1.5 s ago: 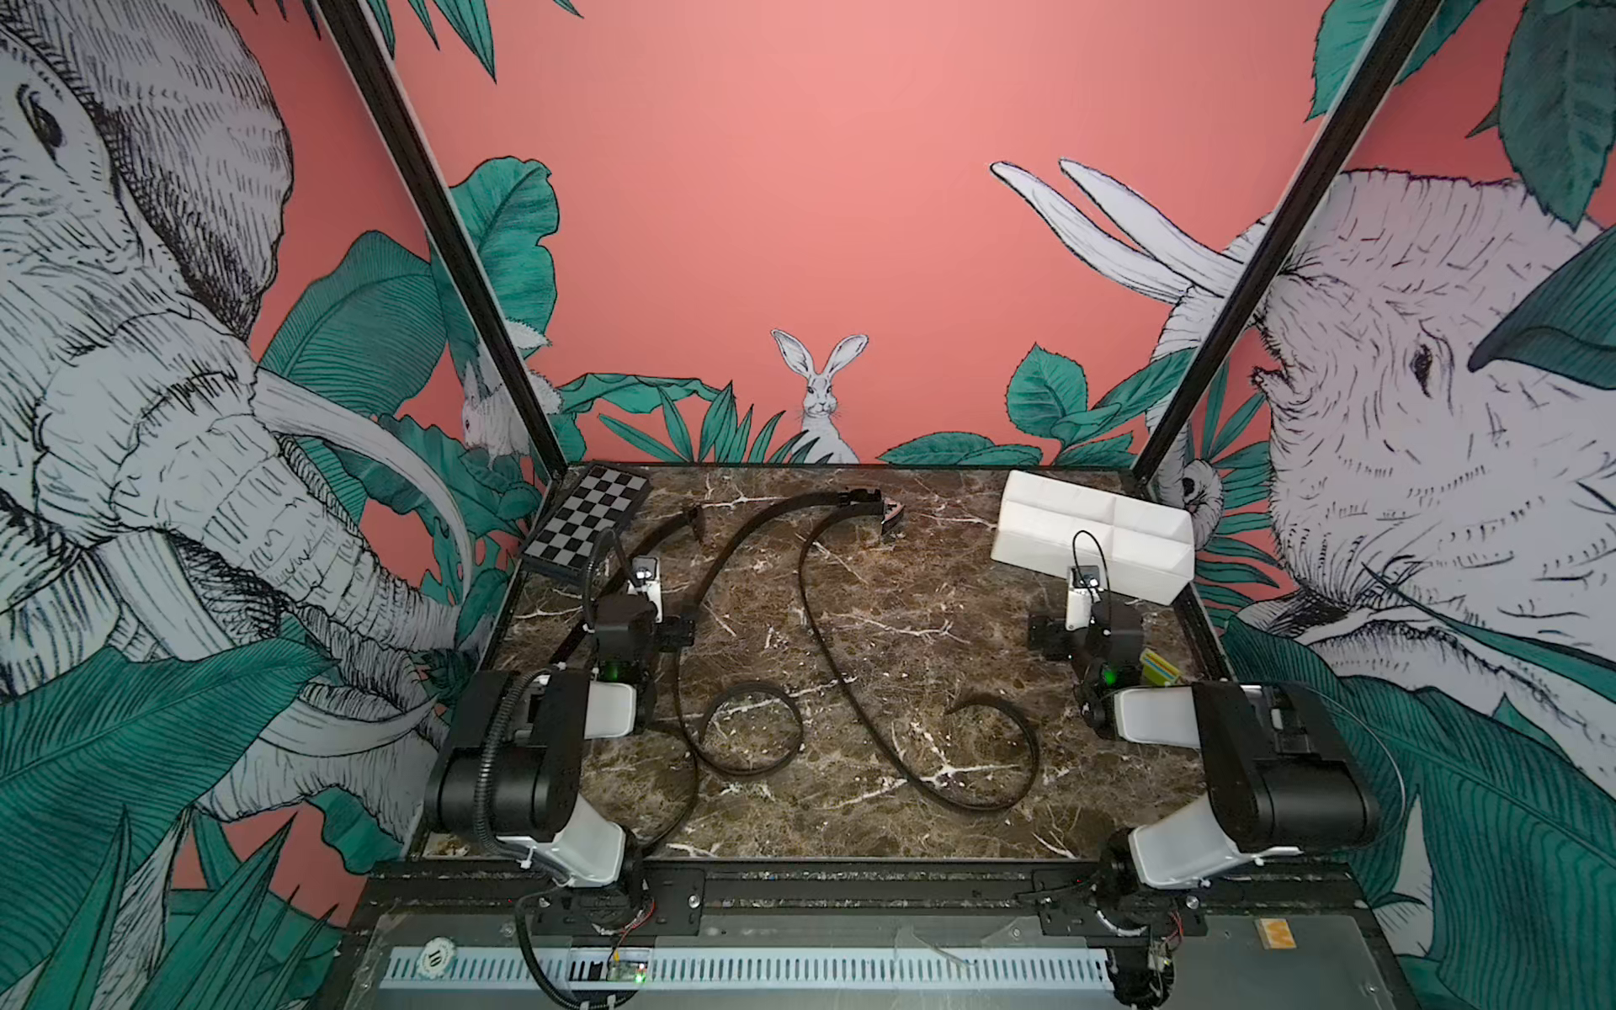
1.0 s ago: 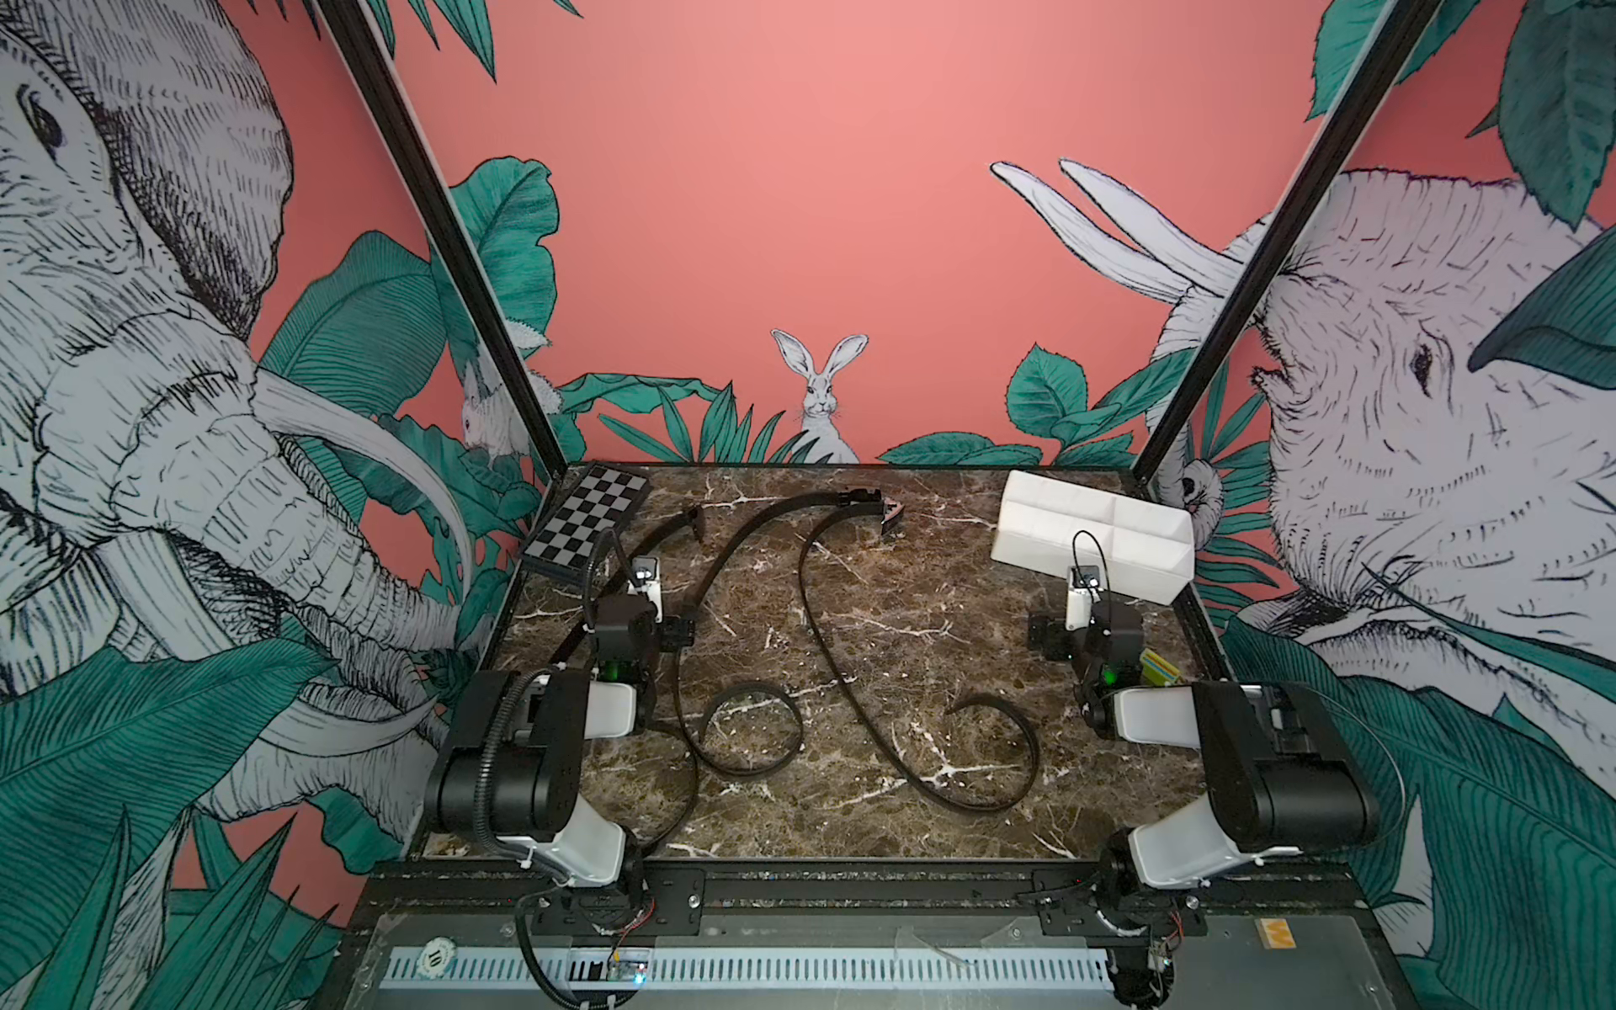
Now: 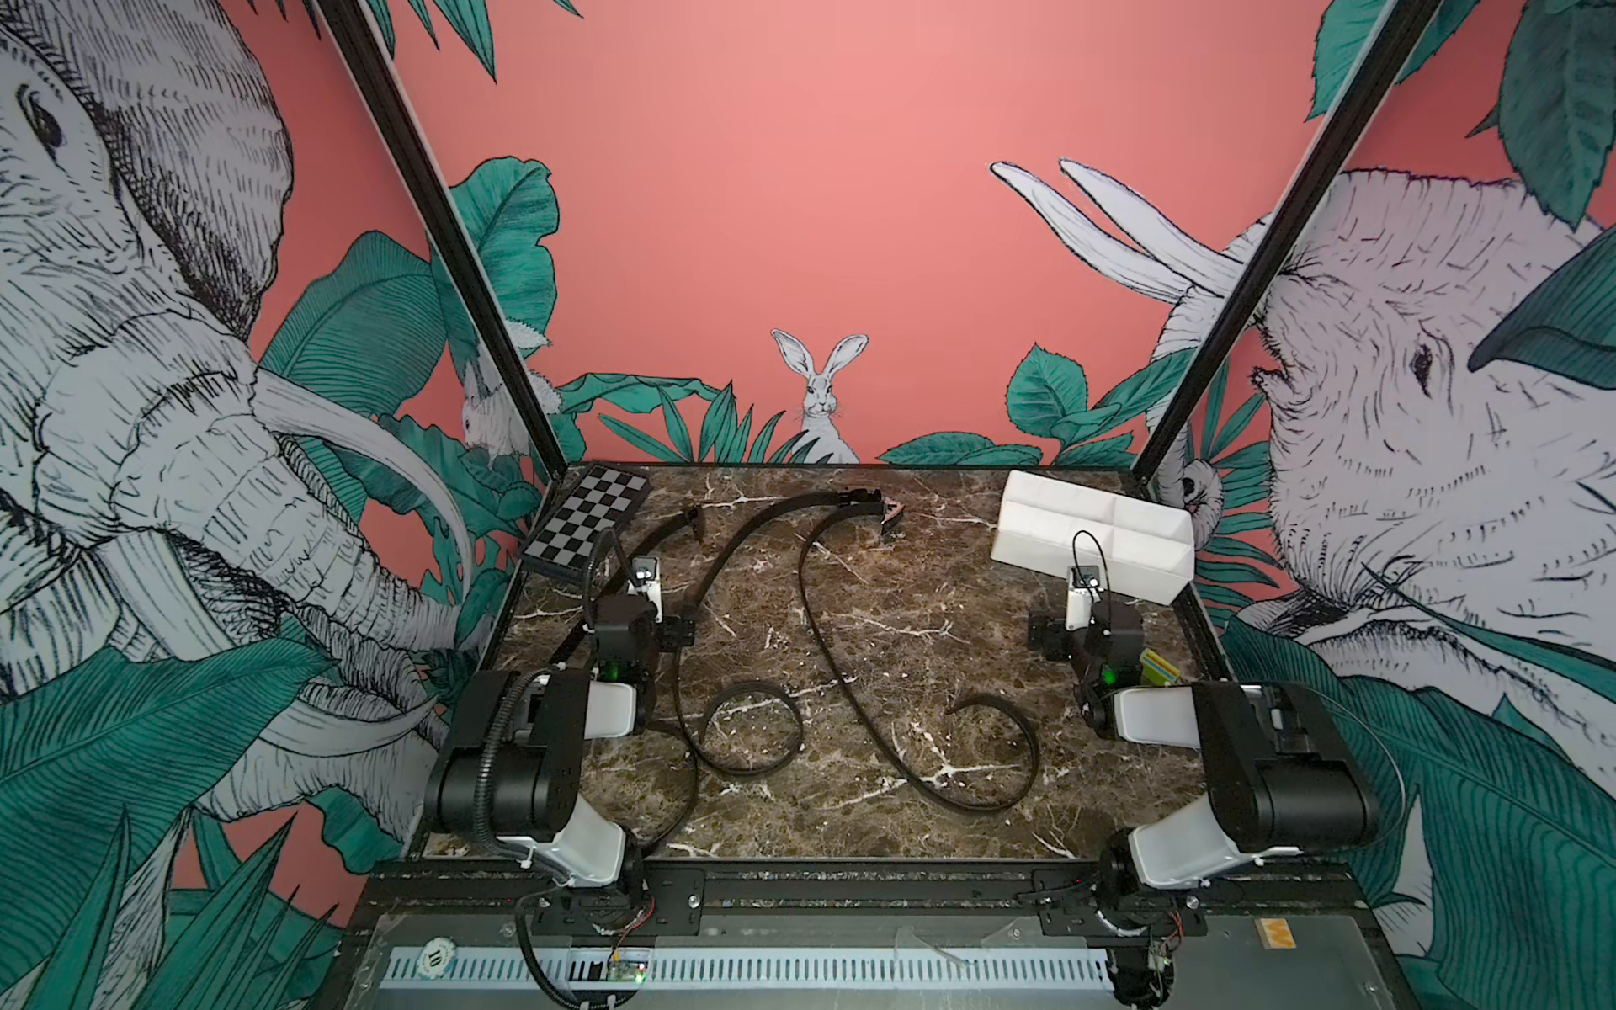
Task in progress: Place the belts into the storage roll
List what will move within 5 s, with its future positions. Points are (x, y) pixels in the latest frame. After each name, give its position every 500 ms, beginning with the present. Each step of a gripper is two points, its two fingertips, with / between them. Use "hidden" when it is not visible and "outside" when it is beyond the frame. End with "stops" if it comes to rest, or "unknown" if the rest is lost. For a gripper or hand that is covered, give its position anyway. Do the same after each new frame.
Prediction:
black belt with silver buckle: (899, 682) (899, 682) (899, 682) (899, 682) (866, 676) (838, 677) (828, 679) (828, 679) (828, 679) (828, 679) (853, 687)
left gripper: (639, 616)/(656, 616) (708, 602)/(732, 607) (778, 588)/(808, 598) (808, 634)/(836, 649) (786, 630)/(803, 638) (782, 617)/(795, 622) (774, 635)/(792, 641) (754, 680)/(781, 687) (707, 715)/(742, 720) (707, 712)/(742, 715) (793, 697)/(813, 720)
right gripper: (1073, 621)/(1091, 621) (1066, 638)/(1091, 636) (1058, 654)/(1091, 651) (1033, 730)/(1060, 715) (982, 717)/(997, 706) (908, 715)/(919, 702) (875, 681)/(889, 665) (882, 622)/(898, 603) (838, 583)/(856, 563) (783, 583)/(803, 563) (841, 593)/(851, 583)

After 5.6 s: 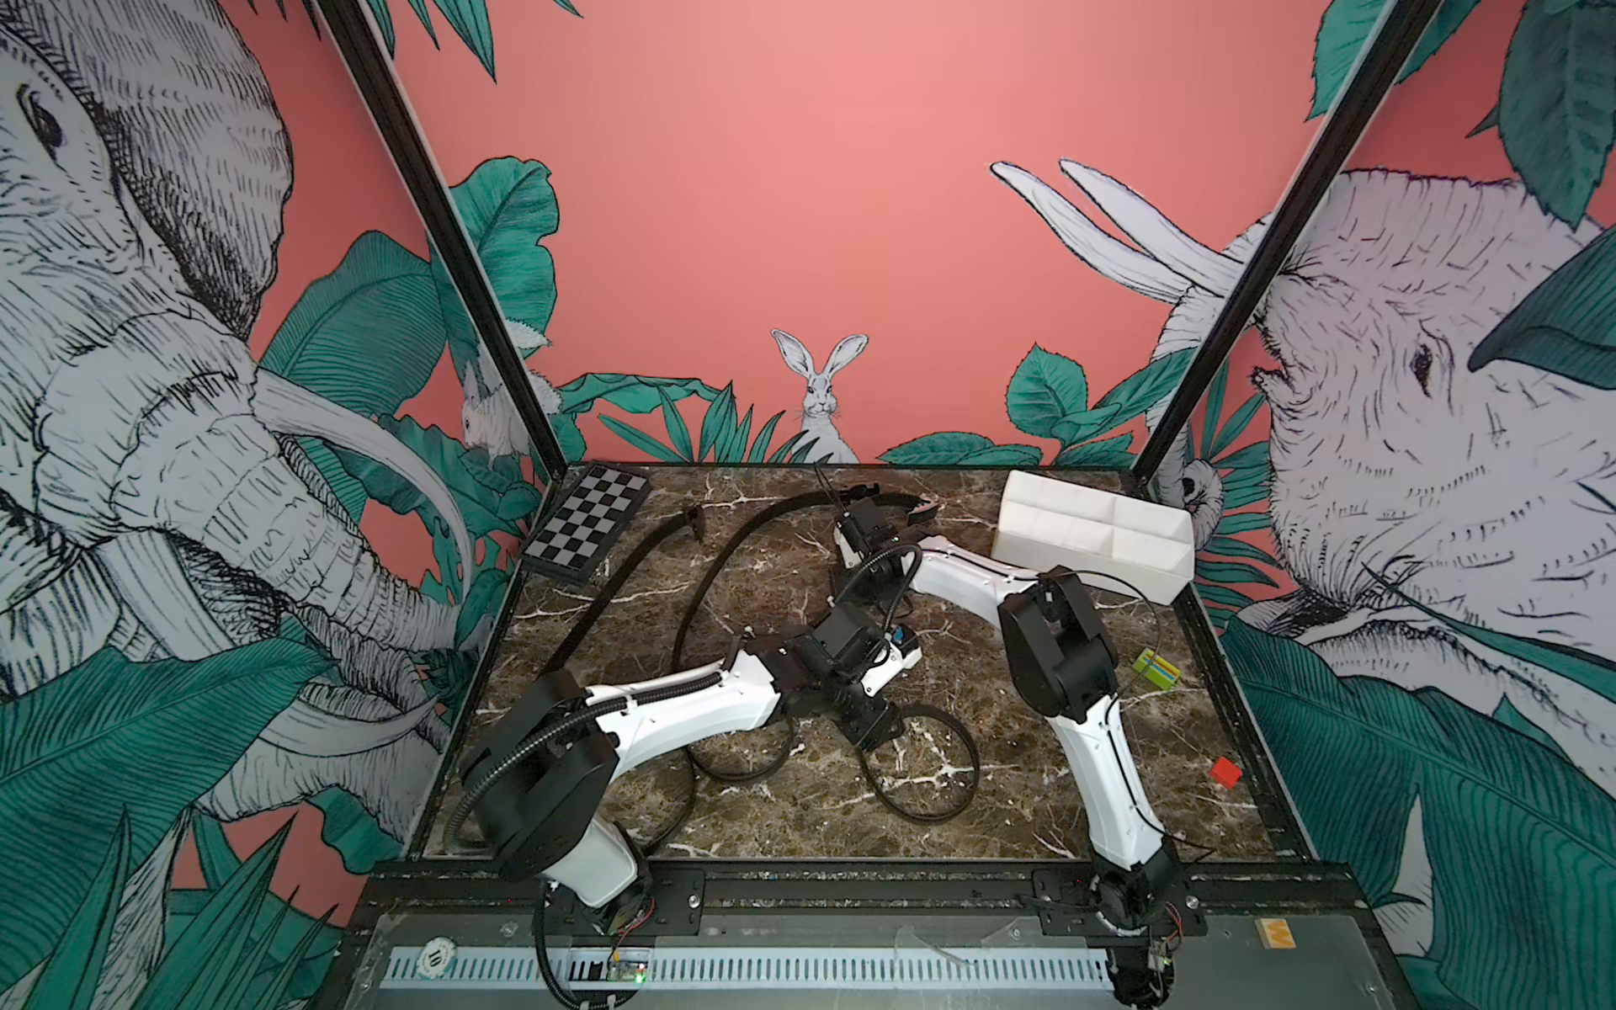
black belt with silver buckle: (889, 689) (896, 689) (899, 689) (901, 676) (896, 677) (886, 681) (894, 672) (919, 665) (915, 665) (895, 662) (896, 652)
left gripper: (866, 704)/(886, 727) (884, 707)/(899, 725) (879, 710)/(889, 720) (883, 699)/(893, 709) (871, 699)/(881, 709) (846, 701)/(856, 711) (833, 677)/(843, 687) (837, 647)/(847, 655) (835, 622)/(845, 629) (825, 594)/(835, 599) (818, 581)/(828, 586)
right gripper: (853, 583)/(864, 576) (856, 583)/(866, 576) (864, 581)/(874, 573) (865, 578)/(875, 571) (878, 586)/(888, 578) (897, 598)/(908, 591) (937, 650)/(947, 642) (981, 714)/(991, 707) (970, 734)/(980, 726) (936, 728)/(946, 719) (935, 721)/(946, 711)

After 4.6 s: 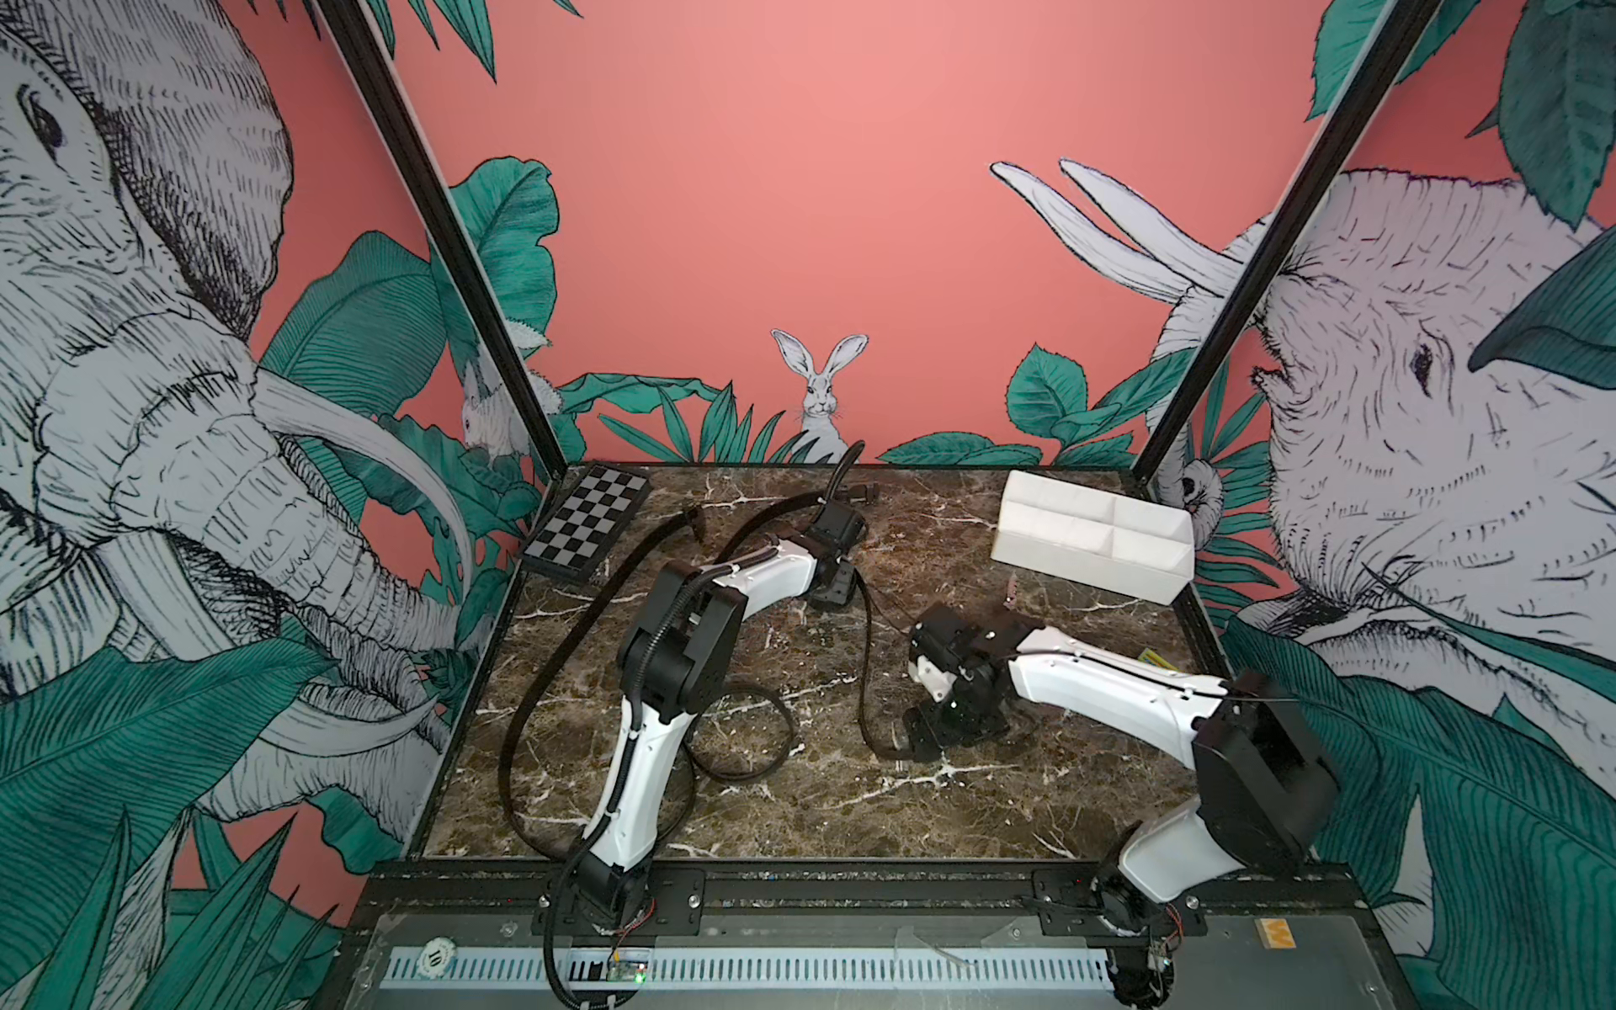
black belt with silver buckle: (891, 662) (897, 650) (903, 639) (940, 636) (957, 622) (959, 611) (926, 611) (875, 612) (856, 614) (858, 619) (867, 635)
left gripper: (823, 588)/(833, 593) (816, 579)/(826, 584) (809, 570)/(819, 575) (820, 552)/(830, 557) (823, 548)/(833, 553) (822, 548)/(832, 553) (825, 548)/(835, 553) (831, 549)/(841, 554) (834, 552)/(845, 557) (851, 558)/(864, 563) (847, 576)/(869, 582)
right gripper: (929, 727)/(939, 717) (936, 719)/(947, 709) (943, 711)/(955, 701) (954, 687)/(973, 673) (1003, 670)/(1028, 659) (1042, 674)/(1065, 667) (989, 687)/(1004, 680) (913, 651)/(931, 638) (933, 587)/(955, 571) (912, 558)/(929, 545) (919, 574)/(935, 563)

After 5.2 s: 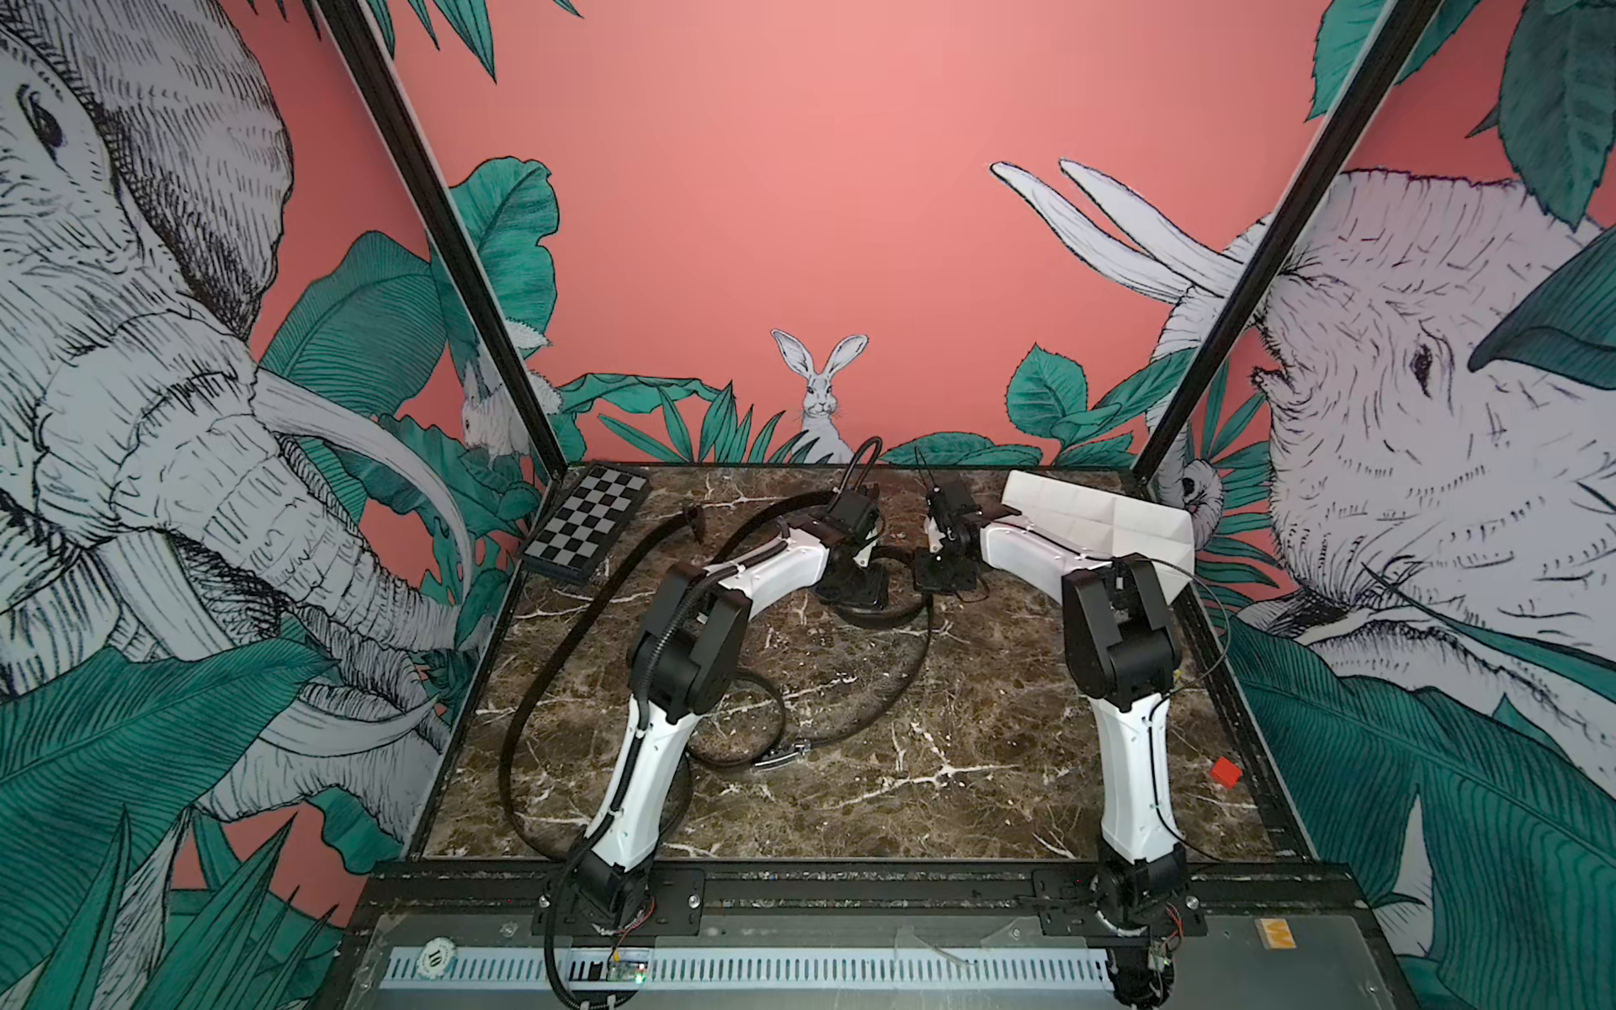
black belt with silver buckle: (871, 644) (881, 651) (881, 651) (881, 653) (895, 656) (912, 646) (917, 636) (922, 646) (928, 656) (934, 667) (912, 682)
left gripper: (846, 586)/(871, 593) (871, 591)/(894, 609) (882, 663)/(905, 682) (873, 680)/(887, 694) (859, 650)/(869, 660) (886, 611)/(896, 621) (853, 593)/(864, 603) (865, 589)/(875, 598) (877, 585)/(887, 593) (889, 581)/(899, 588) (855, 585)/(874, 598)
right gripper: (922, 581)/(937, 571) (937, 588)/(947, 581) (939, 590)/(949, 583) (951, 599)/(961, 592) (981, 634)/(991, 626) (1000, 651)/(1010, 644) (997, 659)/(1007, 651) (990, 673)/(1000, 666) (982, 688)/(992, 680) (975, 702)/(985, 694) (973, 715)/(983, 708)

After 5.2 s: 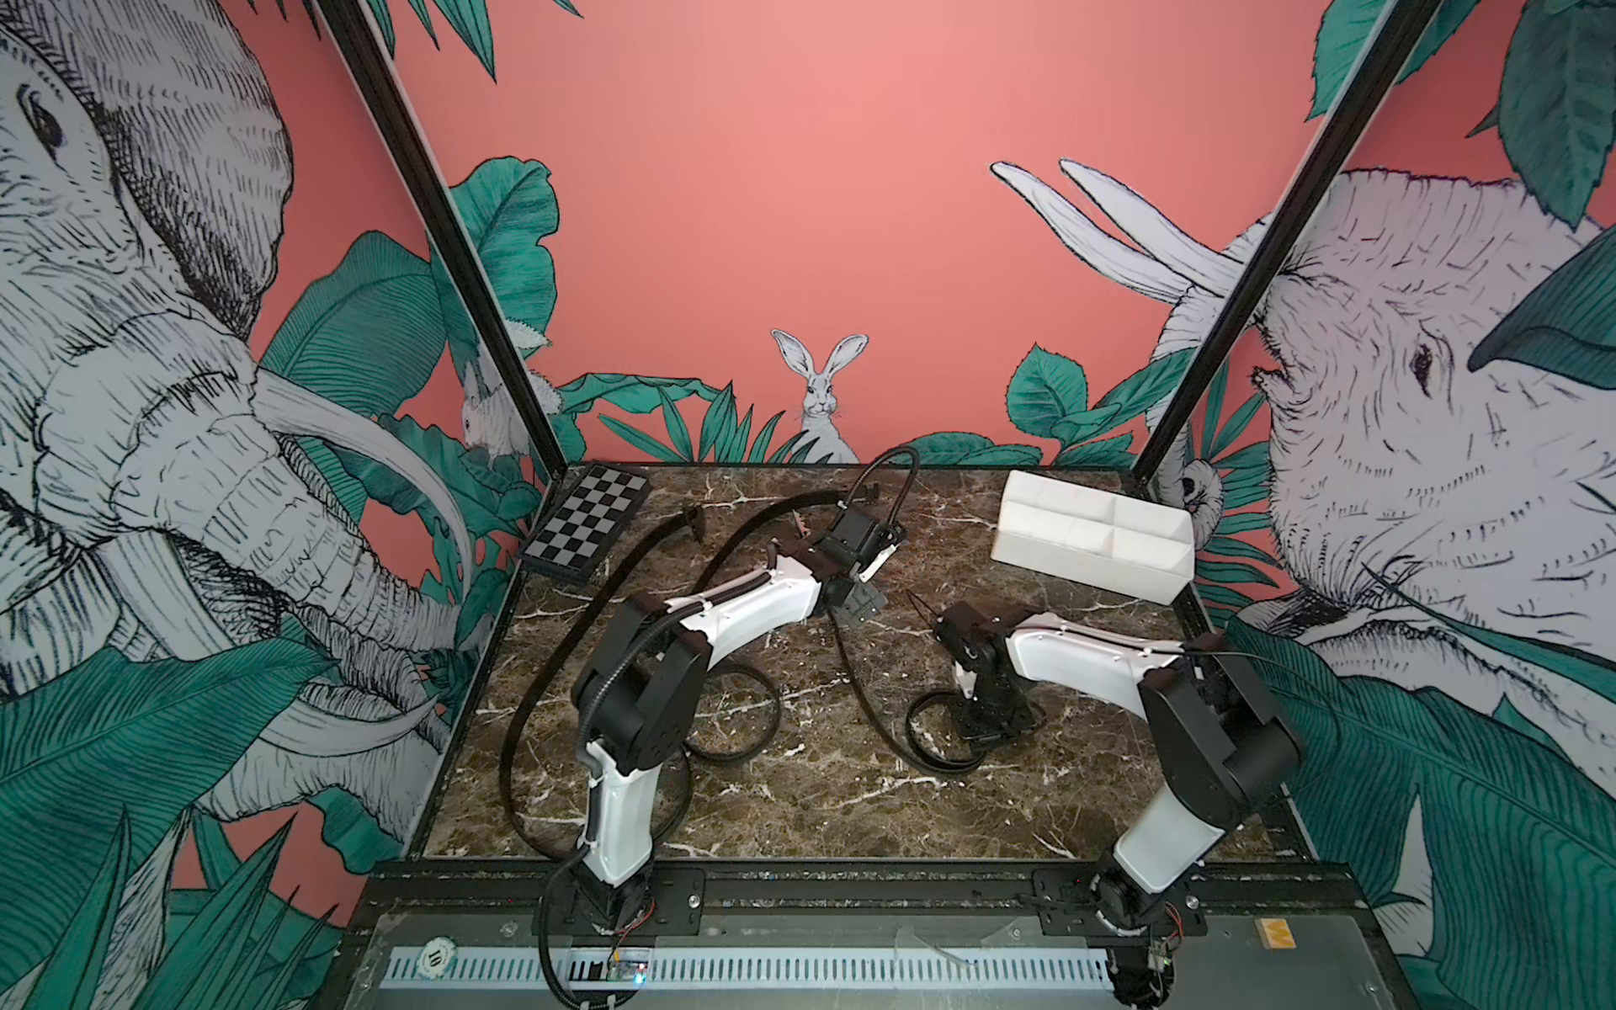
left gripper: (843, 586)/(866, 601) (763, 598)/(793, 606) (856, 571)/(881, 576) (824, 610)/(848, 620) (792, 649)/(815, 664) (846, 659)/(864, 682) (851, 682)/(871, 702) (856, 697)/(866, 707) stops
right gripper: (972, 720)/(982, 712) (972, 720)/(982, 712) (970, 720)/(980, 712) (957, 718)/(967, 711) (945, 717)/(955, 710) (932, 715)/(942, 707) (932, 715)/(942, 707) (939, 692)/(960, 677) (940, 611)/(961, 598) (933, 606)/(950, 596) (960, 649)/(971, 641)

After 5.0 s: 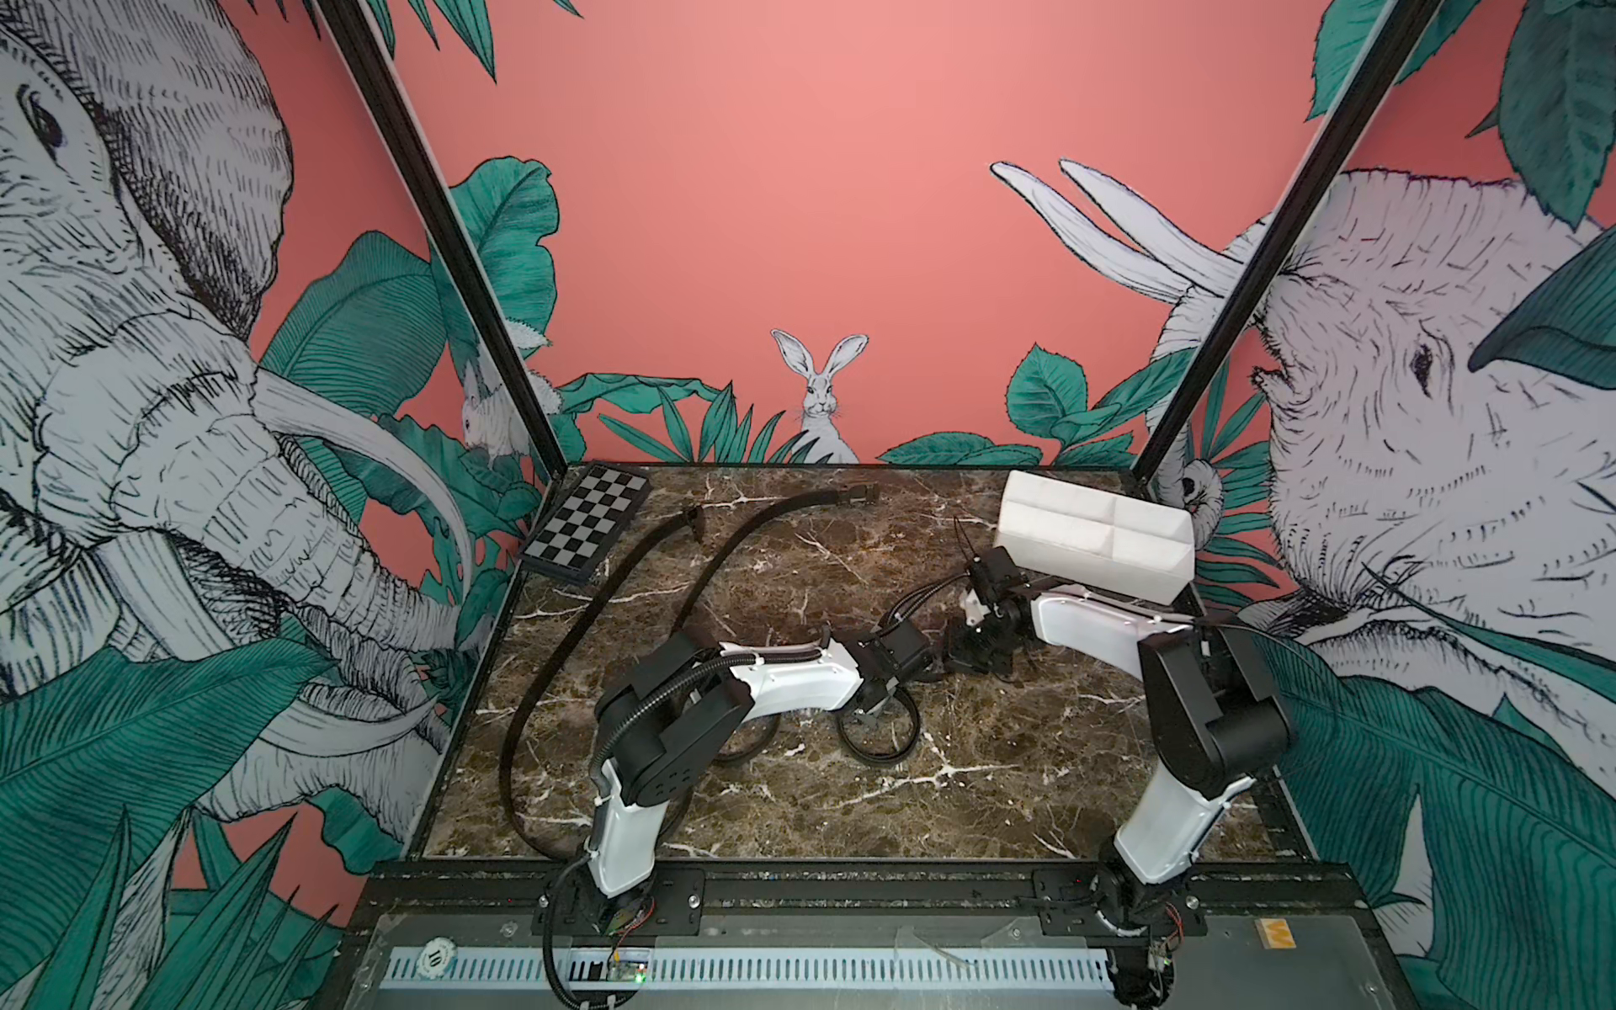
black belt with silver buckle: (909, 687) (927, 676) (937, 672) (942, 666) (944, 653) (944, 649) (940, 647) (936, 645) (932, 641) (927, 631) (929, 656)
left gripper: (866, 697)/(876, 707) (866, 675)/(876, 685) (864, 667)/(874, 677) (865, 659)/(875, 669) (871, 646)/(881, 656) (868, 643)/(878, 653) (863, 638)/(873, 647) (858, 633)/(868, 641) (851, 629)/(861, 636) (843, 611)/(853, 619) (843, 606)/(853, 614)
right gripper: (962, 651)/(972, 644) (995, 660)/(1006, 653) (1007, 664)/(1018, 656) (1017, 663)/(1032, 654) (999, 640)/(1021, 626) (935, 615)/(955, 597) (938, 619)/(958, 603) (941, 624)/(961, 609) (942, 629)/(960, 614) (942, 606)/(960, 593) (962, 639)/(975, 629)

